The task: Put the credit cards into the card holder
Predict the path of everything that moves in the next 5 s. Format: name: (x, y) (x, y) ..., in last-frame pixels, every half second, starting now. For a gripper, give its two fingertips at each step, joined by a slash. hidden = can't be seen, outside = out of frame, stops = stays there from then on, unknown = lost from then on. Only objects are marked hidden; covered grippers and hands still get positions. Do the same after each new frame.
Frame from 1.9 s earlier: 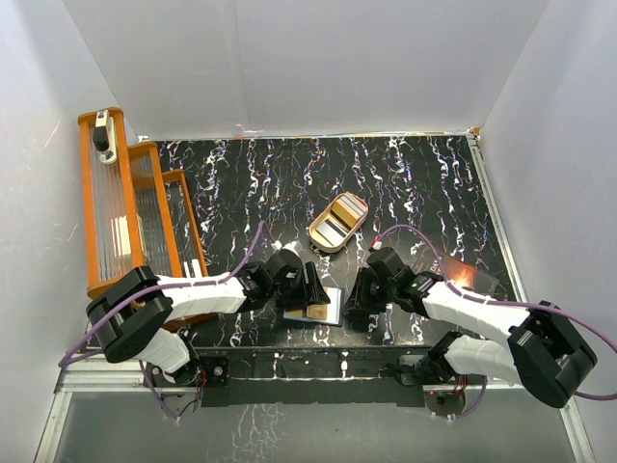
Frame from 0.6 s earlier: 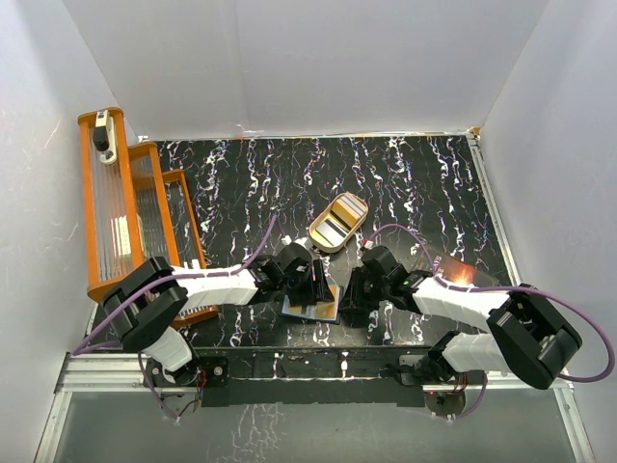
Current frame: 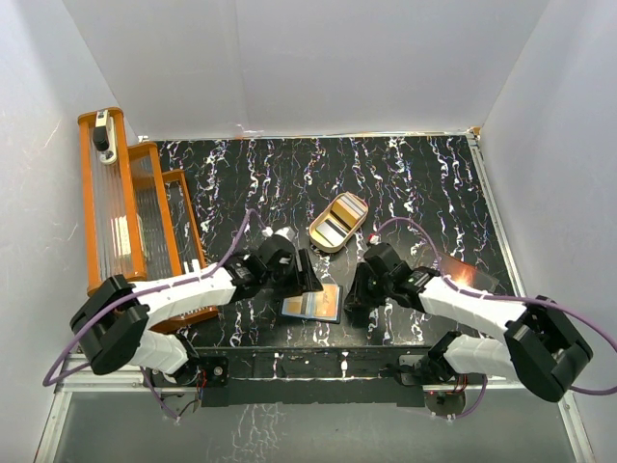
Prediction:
open blue card holder: (312, 303) (311, 301) (311, 301) (311, 302) (312, 302) (311, 303) (304, 304) (297, 306) stops
gold credit card with black stripe: (301, 302) (300, 300) (300, 300) (300, 300) (300, 300) (298, 301) (291, 304) (284, 306) stops
robot's left gripper: (301, 291)/(320, 286) (270, 286)/(290, 279) (278, 300)/(292, 295) (280, 305)/(290, 301) (280, 294)/(292, 288) (282, 296)/(296, 289) (287, 289)/(303, 282) (284, 290)/(301, 281) (278, 293)/(298, 286) (272, 291)/(293, 284) (271, 296)/(291, 289)
robot's right gripper: (345, 301)/(350, 302) (331, 289)/(339, 291) (310, 287)/(319, 289) (301, 294)/(310, 295) (306, 296)/(312, 296) (311, 299)/(314, 299) (302, 301)/(304, 301) (293, 303)/(296, 303) stops

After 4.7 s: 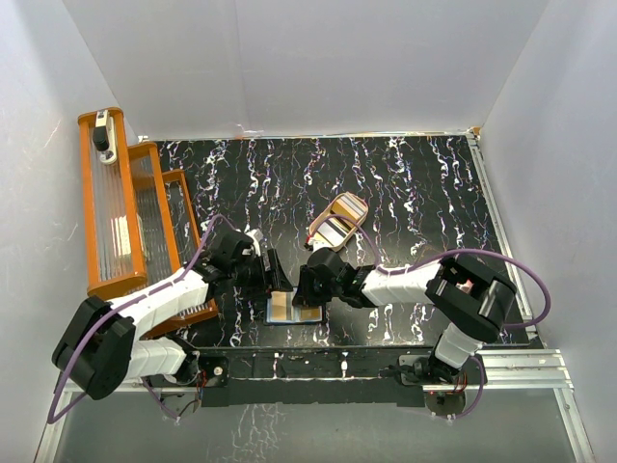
robot's left gripper: (271, 295)/(291, 288) (270, 297)/(291, 289) (268, 295)/(289, 288) (269, 296)/(290, 288) (269, 298)/(290, 289) (278, 294)/(296, 284) (287, 291)/(302, 279) (290, 295)/(306, 283) (278, 291)/(296, 279) stops
robot's right gripper: (293, 303)/(296, 303) (293, 303)/(296, 303) (293, 303)/(296, 303) (293, 303)/(296, 303) (293, 303)/(296, 303) (292, 303)/(296, 303) (301, 303)/(309, 303) (312, 299)/(320, 299) (307, 303)/(313, 304) stops

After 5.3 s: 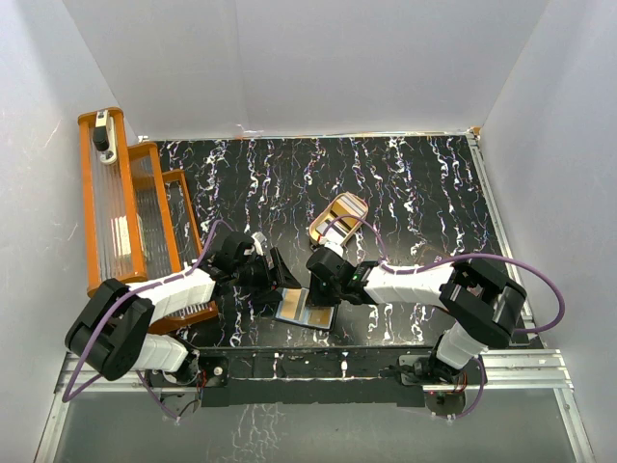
robot's left gripper: (282, 297)/(300, 286) (284, 298)/(301, 287) (291, 301)/(304, 287) (298, 300)/(310, 287) (307, 303)/(320, 291) (314, 307)/(330, 297) (296, 286)/(317, 282) (266, 291)/(290, 288) (263, 294)/(287, 292) stops
robot's right gripper: (307, 303)/(309, 303) (307, 303)/(309, 303) (304, 302)/(306, 302) (306, 299)/(311, 298) (321, 287)/(327, 286) (357, 250)/(367, 251) (344, 219)/(363, 218) (339, 213)/(359, 207) (347, 215)/(364, 208) (354, 211)/(363, 208) (357, 209)/(362, 207)

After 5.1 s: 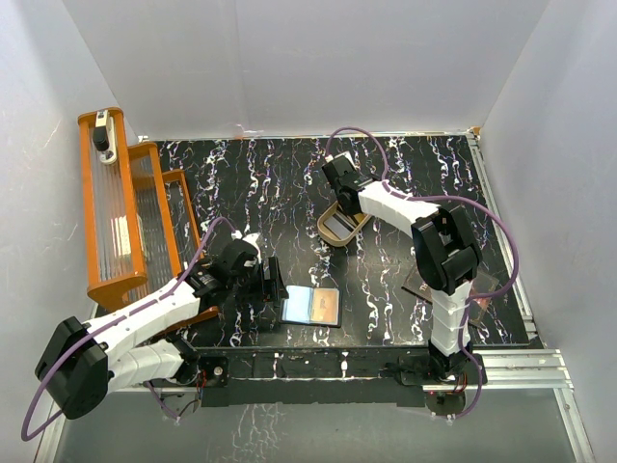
gold credit card with black stripe: (350, 211) (351, 210) (352, 208) (352, 210) (347, 230) (328, 278) (320, 294) (328, 305) stops
robot's left gripper: (263, 297)/(287, 295) (264, 298)/(288, 296) (264, 303)/(288, 300) (266, 306)/(287, 303) (268, 306)/(286, 304) (268, 305)/(286, 303) (271, 305)/(286, 303) (277, 307)/(279, 306) stops
robot's right gripper: (359, 209)/(362, 207) (358, 208)/(360, 207) (355, 203)/(357, 202) (356, 205)/(358, 204) (352, 239)/(354, 239) (332, 283)/(334, 284) (323, 295)/(325, 295) (328, 307)/(329, 307) stops

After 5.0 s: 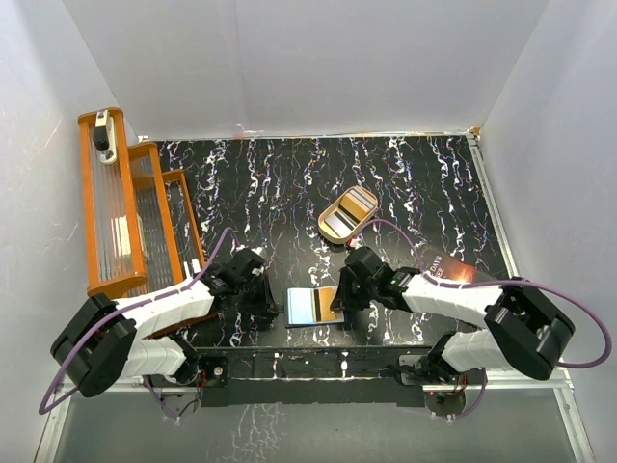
gold credit card with black stripe: (328, 304) (325, 304) (325, 303) (327, 304) (323, 304) (319, 304) (316, 304) (313, 304) (310, 304) stops
robot's right gripper: (332, 307)/(334, 307) (329, 307)/(330, 307) (325, 306)/(327, 306) (329, 308)/(331, 309) (325, 308)/(327, 308) (320, 307)/(322, 307) (315, 307)/(320, 307) (309, 306)/(316, 307) stops

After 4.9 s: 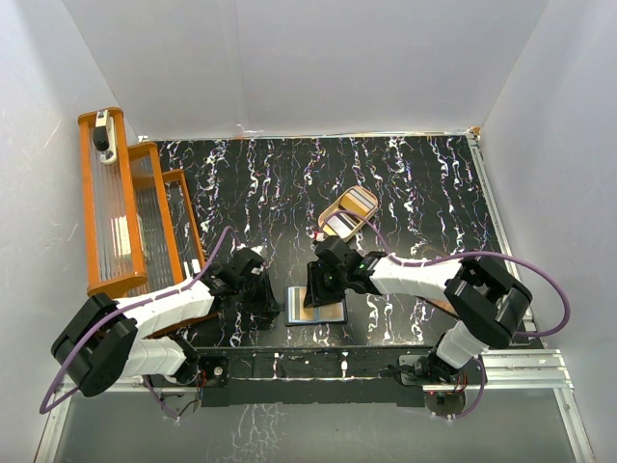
robot's right gripper: (304, 305)/(313, 304) (304, 283)/(317, 281) (328, 222)/(346, 219) (345, 209)/(366, 201) (350, 211)/(369, 201) (356, 209)/(369, 202) (362, 206)/(372, 201) (366, 204)/(372, 201) (367, 200)/(371, 198) (365, 202)/(367, 201) (358, 196)/(360, 196)

